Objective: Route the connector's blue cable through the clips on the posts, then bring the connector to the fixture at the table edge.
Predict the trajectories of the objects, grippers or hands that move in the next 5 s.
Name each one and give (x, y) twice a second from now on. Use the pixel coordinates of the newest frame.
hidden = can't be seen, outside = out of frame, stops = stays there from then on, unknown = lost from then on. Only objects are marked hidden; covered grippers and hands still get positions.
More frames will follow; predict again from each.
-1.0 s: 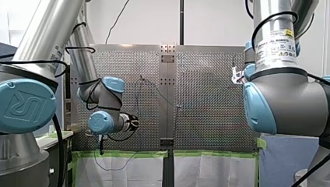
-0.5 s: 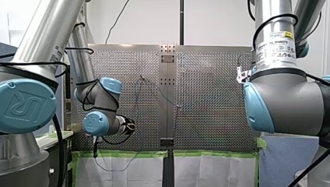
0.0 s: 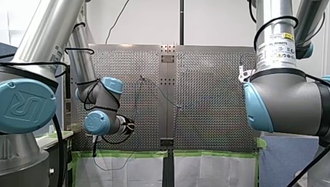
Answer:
robot's right gripper: (255, 77) (251, 75) (246, 78) (244, 79) (247, 78) (246, 78) stops

